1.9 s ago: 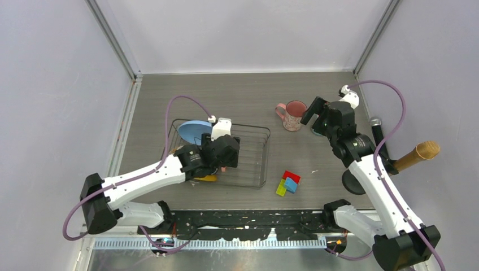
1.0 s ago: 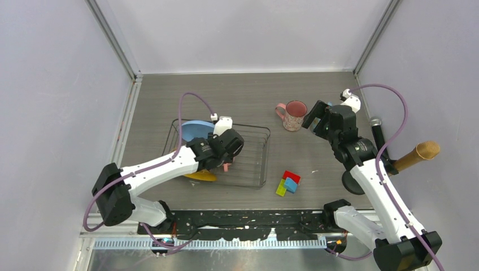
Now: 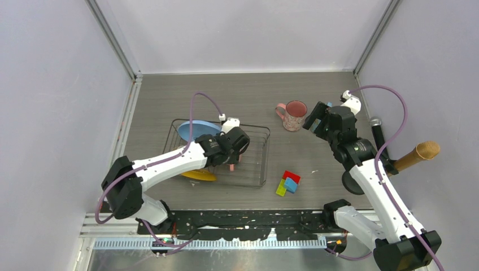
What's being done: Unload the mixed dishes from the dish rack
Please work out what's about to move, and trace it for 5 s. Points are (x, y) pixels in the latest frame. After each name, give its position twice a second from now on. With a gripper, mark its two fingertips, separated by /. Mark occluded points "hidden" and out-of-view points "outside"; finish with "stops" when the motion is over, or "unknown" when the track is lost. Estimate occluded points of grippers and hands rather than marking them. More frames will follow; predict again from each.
plain salmon-pink mug: (234, 155) (234, 155) (235, 154) (235, 144) (235, 133) (246, 125) (250, 121) (250, 119) (248, 121) (247, 121) (244, 123)
robot's left gripper: (224, 156)/(234, 157) (226, 159)/(235, 160) (230, 160)/(233, 161) (232, 156)/(235, 157) (231, 145)/(234, 145) (244, 138)/(247, 138) (248, 135)/(250, 135) (249, 134)/(250, 134) (247, 135)/(248, 136) (247, 135)/(248, 135) (239, 136)/(249, 139)
robot's right gripper: (308, 119)/(330, 129) (308, 120)/(330, 130) (309, 120)/(330, 130) (308, 121)/(330, 130) (283, 120)/(296, 124) (262, 137)/(265, 136) (252, 140)/(254, 138) stops

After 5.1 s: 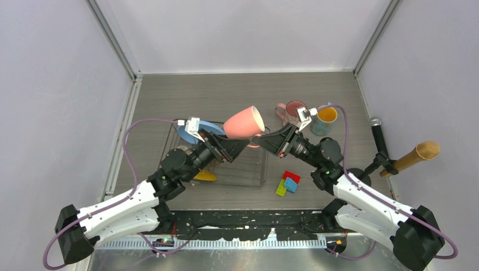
plain salmon-pink mug: (244, 124) (249, 125) (274, 123) (289, 129) (299, 136) (308, 141) (307, 136) stops
robot's left gripper: (237, 135)/(248, 138) (230, 138)/(243, 141) (219, 138)/(236, 140) (211, 142)/(229, 142) (208, 145)/(227, 144) (206, 145)/(226, 144) (206, 145)/(225, 144) (205, 146)/(224, 144) (204, 145)/(224, 143) (198, 145)/(219, 140) (189, 147)/(211, 139)
robot's right gripper: (254, 139)/(254, 138) (257, 137)/(258, 136) (277, 134)/(280, 133) (294, 141)/(298, 141) (301, 149)/(305, 150) (305, 148)/(309, 149) (304, 145)/(308, 146) (303, 147)/(312, 150) (298, 142)/(319, 150) (298, 139)/(319, 145) (297, 139)/(319, 145)

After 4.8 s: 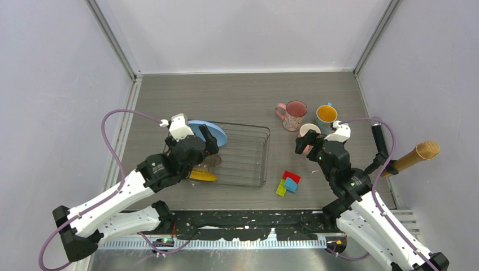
light blue plate: (205, 133) (205, 134) (205, 135) (205, 135) (205, 135) (203, 134) (198, 130) (194, 126) (197, 119) (202, 110) (230, 111)
robot's left gripper: (192, 146)/(214, 138) (181, 147)/(204, 137) (188, 136)/(206, 124) (194, 131)/(203, 120) (196, 127)/(200, 121) (198, 121)/(198, 121) (196, 121)/(196, 121) (197, 117)/(197, 116) (202, 112)/(203, 112) (211, 107)/(212, 107) (238, 113)/(238, 113)
robot's right gripper: (298, 139)/(319, 144) (297, 141)/(318, 146) (296, 143)/(318, 147) (296, 144)/(317, 148) (295, 144)/(316, 148) (296, 144)/(317, 148) (295, 144)/(316, 149) (296, 144)/(317, 149) (296, 144)/(317, 148) (296, 144)/(317, 148) (289, 136)/(308, 140)

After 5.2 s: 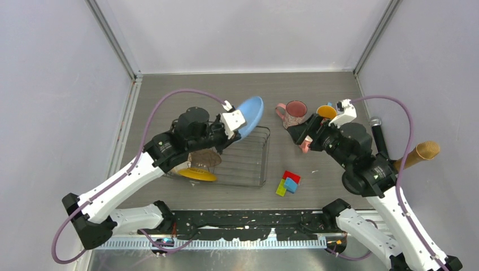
light blue plate: (248, 118) (240, 158) (239, 159) (239, 159) (239, 158) (238, 157) (237, 153) (240, 138) (248, 132) (256, 140) (260, 146)
robot's left gripper: (240, 135)/(241, 136) (251, 155)/(251, 155) (243, 139)/(253, 164) (247, 157)/(258, 176) (249, 167)/(257, 181) (253, 172)/(255, 175) (252, 168)/(254, 170) (252, 152)/(253, 152) (255, 150)/(255, 151) (256, 164)/(256, 165) (255, 170)/(255, 170)
robot's right gripper: (288, 127)/(308, 131) (273, 136)/(292, 142) (274, 144)/(293, 149) (278, 148)/(297, 153) (281, 150)/(301, 153) (282, 150)/(302, 154) (282, 150)/(303, 153) (283, 150)/(304, 153) (283, 145)/(303, 147) (279, 135)/(297, 142) (271, 141)/(288, 147)

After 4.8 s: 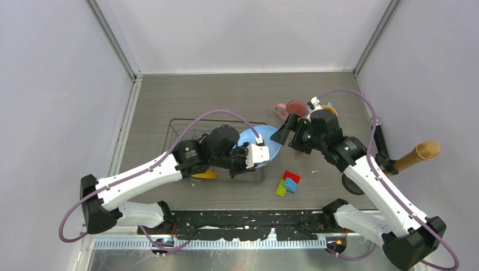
light blue plate: (259, 146) (261, 147) (263, 143) (285, 139) (299, 139) (296, 140) (289, 144) (291, 145) (292, 143) (287, 143) (278, 144)
robot's left gripper: (255, 169)/(256, 170) (255, 173)/(255, 174) (257, 157)/(259, 185) (237, 148)/(252, 169) (212, 141)/(235, 151) (199, 145)/(224, 150) (196, 145)/(221, 150) (196, 146)/(221, 150) (195, 147)/(220, 151) (190, 148)/(215, 152) (191, 148)/(215, 153)
robot's right gripper: (272, 137)/(289, 144) (275, 147)/(279, 149) (282, 144)/(283, 145) (306, 141)/(308, 142) (324, 141)/(326, 142) (318, 140)/(321, 141) (307, 142)/(309, 142) (308, 145)/(310, 145) (319, 138)/(321, 139) (304, 142)/(307, 142) (297, 143)/(299, 143)

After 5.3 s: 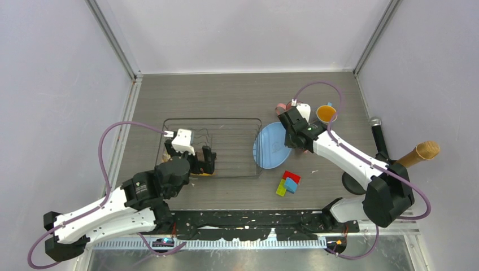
wire dish rack: (210, 147) (201, 147) stops
yellow plate: (195, 171) (188, 171) hidden hidden (186, 170) (186, 170) (185, 169) (185, 168) stops
brown translucent dish: (198, 156) (191, 155) (189, 154) (189, 154) hidden (189, 154) (189, 154) (188, 153) stops
beige cup: (174, 156) (165, 156) (163, 156) (163, 156) (163, 156) hidden hidden hidden hidden hidden hidden
robot's left gripper: (191, 148)/(216, 153) (191, 148)/(215, 152) (191, 148)/(215, 152) (191, 149)/(215, 153) (182, 152)/(207, 150) (176, 154)/(196, 143) (177, 150)/(187, 138) (179, 145)/(183, 138) (180, 141)/(183, 137) (181, 139)/(183, 136) (184, 136)/(185, 134)
robot's right gripper: (291, 143)/(293, 143) (285, 144)/(287, 144) (290, 148)/(298, 149) (289, 147)/(303, 147) (284, 137)/(307, 138) (287, 143)/(309, 143) stops

